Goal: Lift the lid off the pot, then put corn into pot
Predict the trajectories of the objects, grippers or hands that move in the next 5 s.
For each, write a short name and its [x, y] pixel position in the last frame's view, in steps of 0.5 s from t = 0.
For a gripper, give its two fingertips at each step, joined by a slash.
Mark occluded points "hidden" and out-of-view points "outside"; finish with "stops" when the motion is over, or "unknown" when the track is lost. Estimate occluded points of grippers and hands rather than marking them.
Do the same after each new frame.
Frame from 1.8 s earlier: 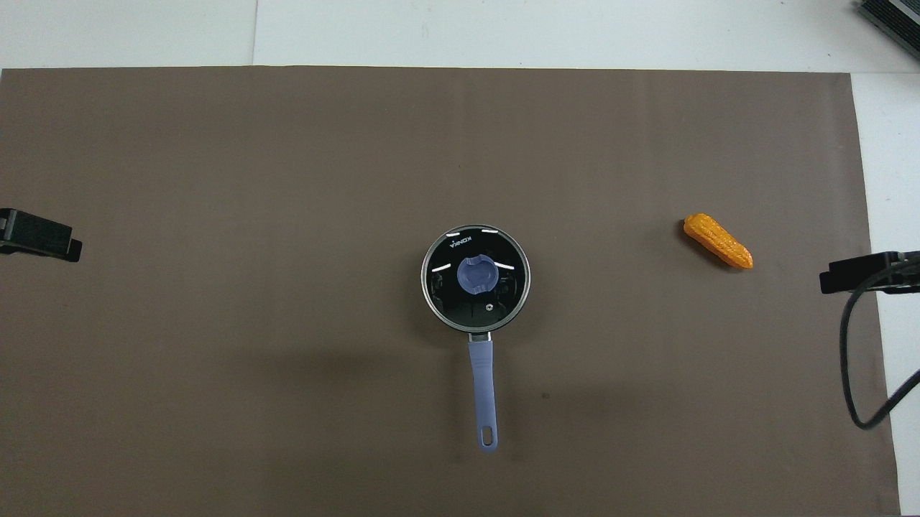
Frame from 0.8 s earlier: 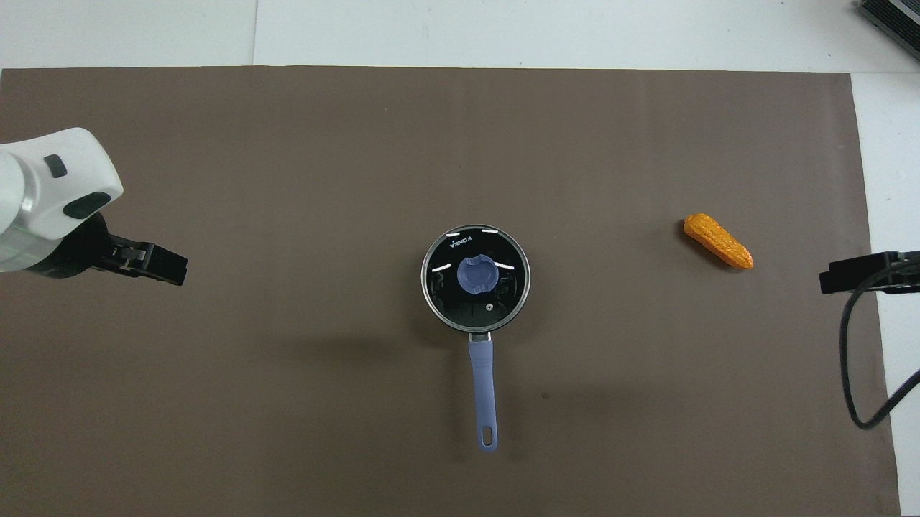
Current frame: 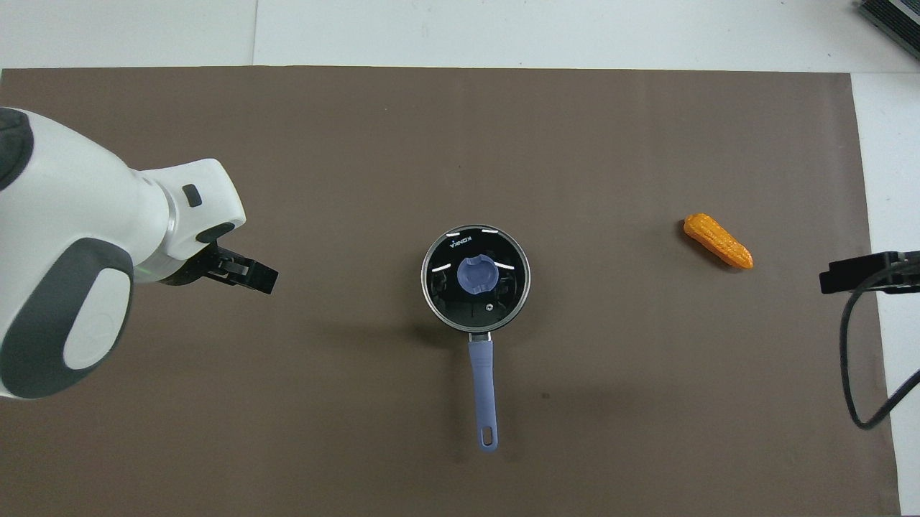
glass lid with blue knob: [476, 277] [476, 277] [476, 277] [476, 277] [476, 277] [480, 276] [474, 267] [424, 244] [355, 218] [269, 206] [219, 238]
robot's left gripper: [304, 276]/[242, 255] [382, 277]/[324, 263] [466, 287]/[406, 284] [515, 282]/[458, 286] [509, 272]/[453, 276] [499, 273]/[458, 275] [487, 265]/[459, 266] [451, 239]/[423, 240] [364, 210]/[336, 206] [271, 205]/[245, 197] [212, 232]/[188, 222]
robot's right gripper: [909, 282]/[826, 282] [909, 282]/[826, 282] [909, 282]/[826, 282] [909, 282]/[826, 282] [913, 282]/[830, 282] [890, 248]/[812, 258] [816, 184]/[755, 210] [734, 168]/[699, 208] [709, 194]/[688, 236] [718, 208]/[699, 245] [713, 225]/[701, 240]

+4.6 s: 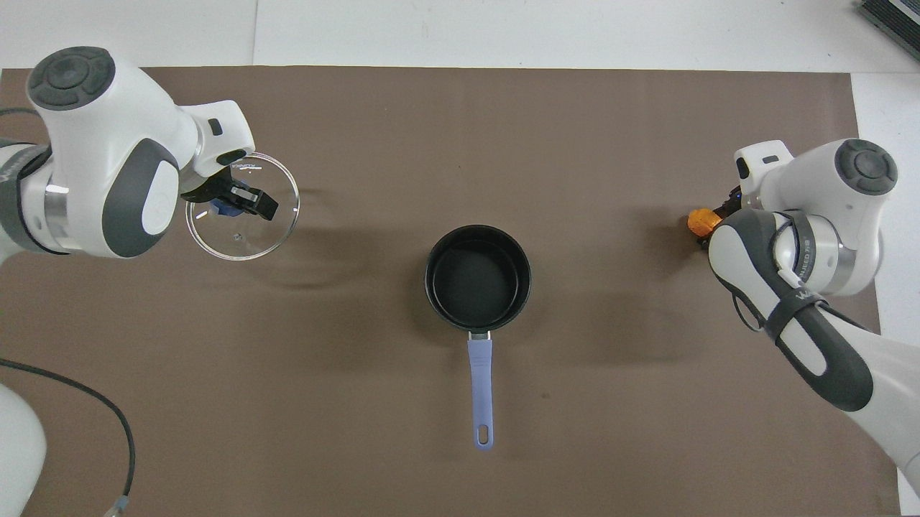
glass lid with blue knob: [241, 205] [210, 251] [188, 292] [188, 307] stops
orange corn cob: [720, 237] [718, 222] [694, 210] [595, 219] [538, 230] hidden hidden hidden [476, 279] stops
robot's left gripper: [250, 206]/[224, 197] [203, 244]/[179, 234] [192, 295]/[169, 285] [191, 308]/[162, 296] [191, 287]/[141, 268] [205, 249]/[147, 238] [169, 226]/[103, 216] [127, 222]/[56, 225] [80, 225]/outside [67, 231]/outside [72, 233]/outside
robot's right gripper: [715, 214]/[699, 242] [716, 219]/[703, 234] [698, 199]/[677, 209] [594, 216]/[570, 221] [507, 230]/[483, 233] [489, 242]/[467, 246] [487, 257]/[465, 262] [489, 263]/[463, 269] [524, 232]/[470, 243] [644, 195]/[578, 195] [759, 205]/[681, 199]

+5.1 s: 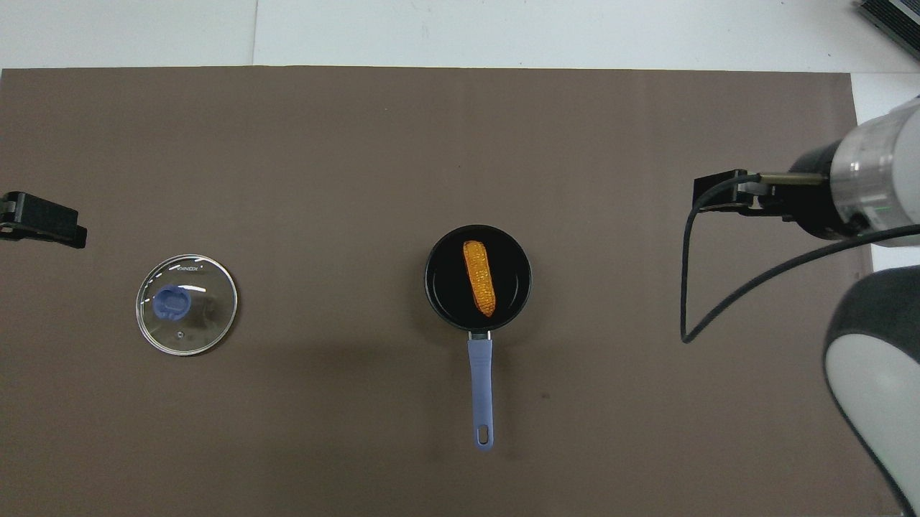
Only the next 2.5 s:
robot's right gripper: [782, 210]/[701, 201] [910, 252]/[823, 244] outside/[838, 288] outside/[876, 268] outside/[870, 248] outside/[855, 251]

